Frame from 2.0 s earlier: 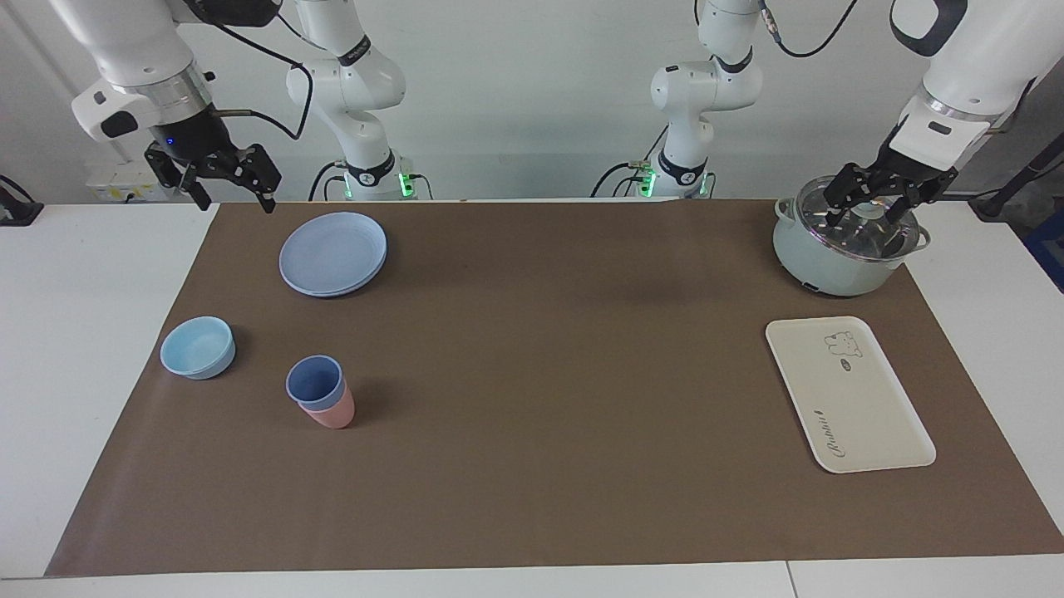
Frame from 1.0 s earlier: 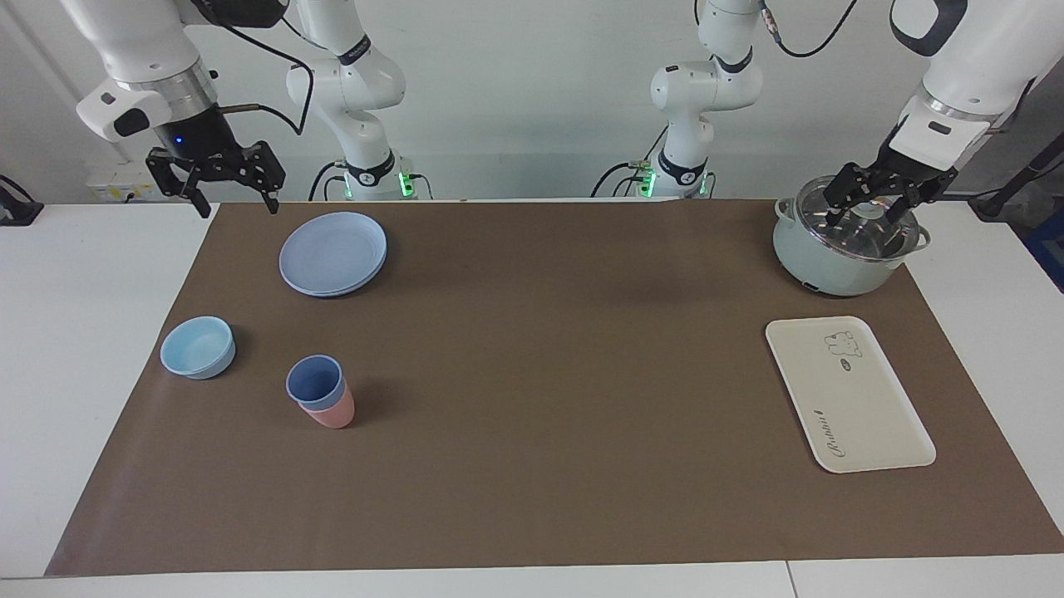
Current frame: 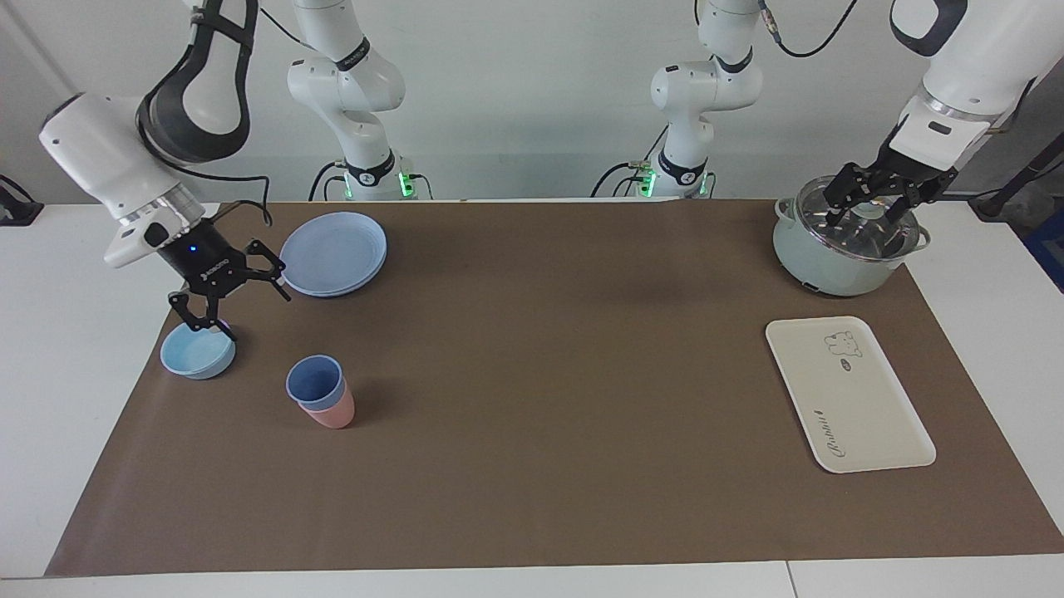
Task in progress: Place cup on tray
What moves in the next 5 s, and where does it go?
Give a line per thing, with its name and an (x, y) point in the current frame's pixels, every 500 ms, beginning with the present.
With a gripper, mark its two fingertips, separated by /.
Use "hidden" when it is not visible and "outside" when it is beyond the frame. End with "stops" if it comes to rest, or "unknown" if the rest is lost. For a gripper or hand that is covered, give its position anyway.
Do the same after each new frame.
blue cup: (319, 387) (319, 387) (320, 387) (322, 388) (322, 389) (349, 374) (430, 326) (490, 293) (517, 281) stops
pink cup: (326, 400) (326, 400) (327, 400) (329, 400) (329, 401) (352, 387) (422, 343) (473, 313) (496, 301) stops
robot's left gripper: (834, 222)/(890, 219) (834, 222)/(890, 219) (834, 222)/(890, 219) (834, 222)/(890, 219) (834, 222)/(890, 219) (834, 222)/(890, 219) (834, 222)/(890, 219) (829, 221)/(885, 218) (787, 216)/(834, 224) (691, 218)/(730, 231) (593, 260)/(621, 267)
robot's right gripper: (240, 357)/(285, 318) (277, 390)/(314, 349) (293, 411)/(329, 370) (321, 422)/(356, 381) (325, 423)/(355, 389) (341, 415)/(376, 379) (421, 366)/(453, 330) (483, 328)/(509, 294) (497, 321)/(522, 288) stops

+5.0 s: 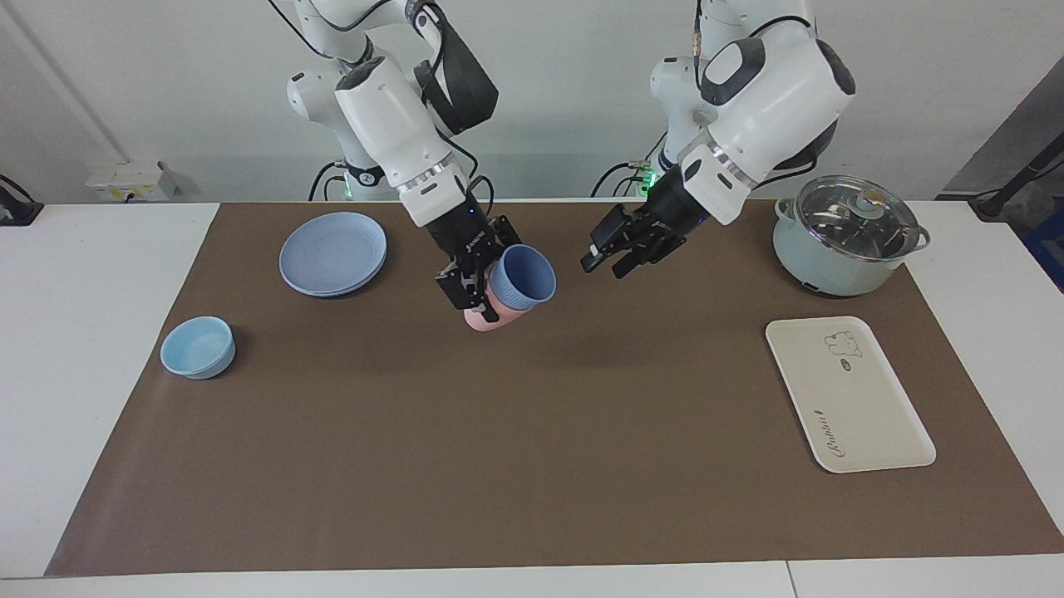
blue cup: (519, 281) (522, 279) (522, 279) (519, 282) (524, 277) (549, 253) (624, 284) (703, 311) (796, 341) (855, 363) (869, 379)
pink cup: (497, 301) (502, 299) (502, 299) (497, 301) (500, 299) (502, 298) (496, 299) (448, 322) (347, 363) (312, 392) (313, 404)
robot's left gripper: (591, 263)/(619, 269) (558, 281)/(583, 285) (536, 273)/(557, 277) (550, 279)/(551, 279) (553, 276)/(554, 277) (580, 243)/(582, 243) (651, 263)/(653, 263) (758, 300)/(760, 300) (847, 325)/(849, 325) (893, 354)/(895, 354) (894, 369)/(896, 369)
robot's right gripper: (497, 321)/(522, 288) (500, 320)/(526, 287) (500, 320)/(525, 287) (495, 322)/(522, 290) (497, 321)/(524, 288) (499, 321)/(525, 288) (495, 323)/(521, 290) (417, 360)/(454, 325) (323, 398)/(360, 360) (310, 422)/(343, 384) (309, 429)/(339, 393)

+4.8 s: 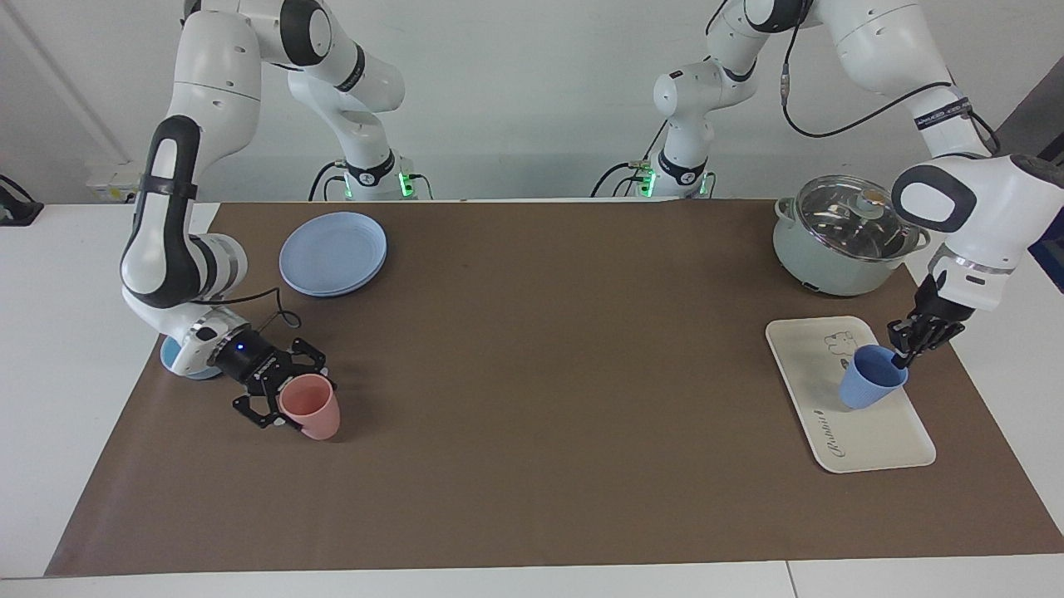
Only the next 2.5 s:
robot's left gripper: (900, 364)/(902, 364) (891, 371)/(898, 370) (885, 364)/(929, 363) (848, 317)/(904, 323) (782, 253)/(840, 258) (798, 206)/(861, 210)
robot's right gripper: (306, 429)/(337, 392) (316, 425)/(345, 389) (305, 422)/(340, 380) (278, 394)/(319, 348) (264, 359)/(314, 320) (237, 289)/(301, 278)

